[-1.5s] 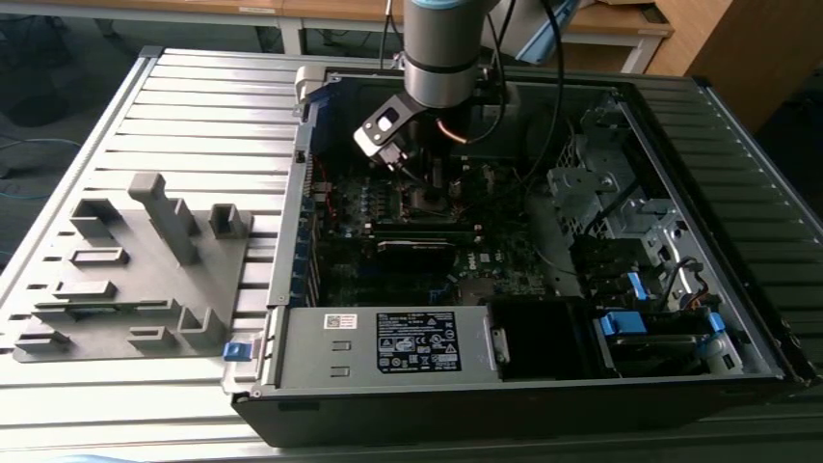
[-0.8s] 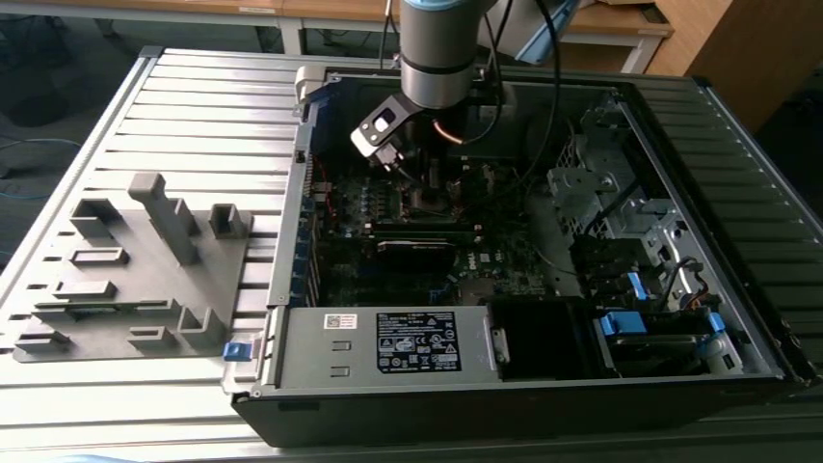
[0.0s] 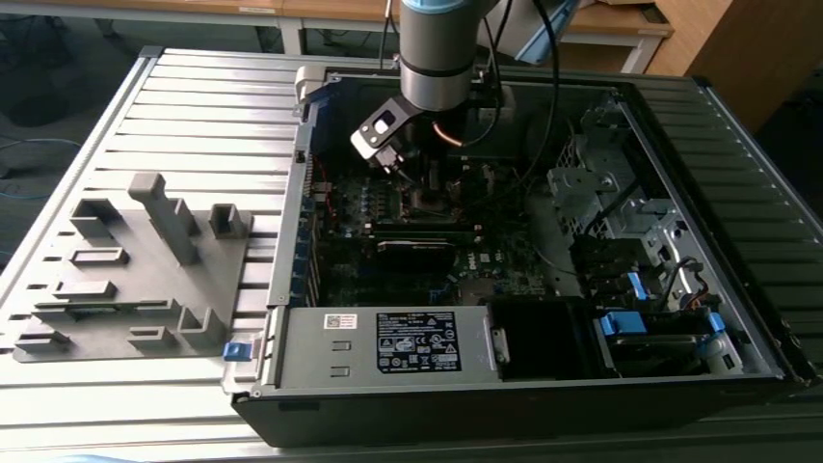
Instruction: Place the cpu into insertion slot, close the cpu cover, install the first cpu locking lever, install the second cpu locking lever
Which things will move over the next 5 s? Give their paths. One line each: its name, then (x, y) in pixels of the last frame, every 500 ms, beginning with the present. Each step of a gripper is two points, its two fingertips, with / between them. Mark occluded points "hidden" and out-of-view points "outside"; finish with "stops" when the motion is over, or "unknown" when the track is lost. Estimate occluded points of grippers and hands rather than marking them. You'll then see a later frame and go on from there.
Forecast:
gripper: (432, 197)/(432, 196) (432, 197)/(432, 197) (432, 196)/(432, 196) (433, 191)/(433, 191) (434, 186)/(434, 186) (435, 179)/(435, 179) (435, 177)/(435, 177) (435, 176)/(435, 176) stops

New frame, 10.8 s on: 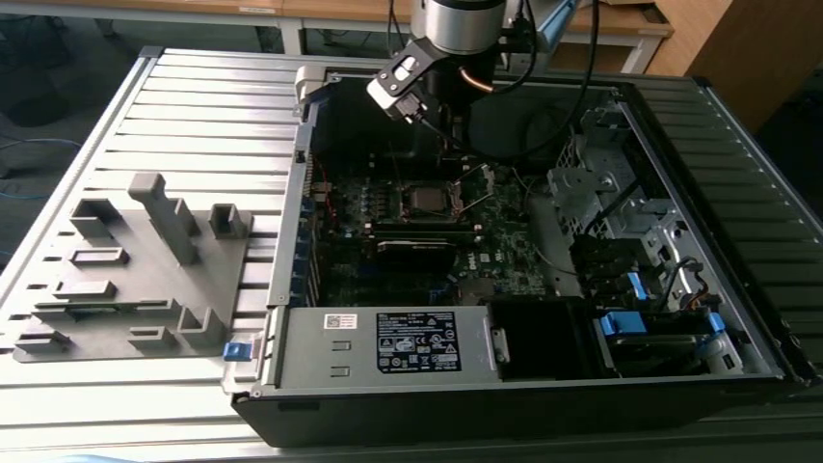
gripper: (449, 166)/(449, 166) (450, 166)/(450, 166) (450, 166)/(450, 166) (451, 166)/(451, 166) (452, 166)/(452, 166) (454, 166)/(454, 166) (460, 166)/(460, 165) (465, 165)/(465, 165) (469, 165)/(469, 165) (473, 164)/(473, 164) (478, 164)/(478, 164)

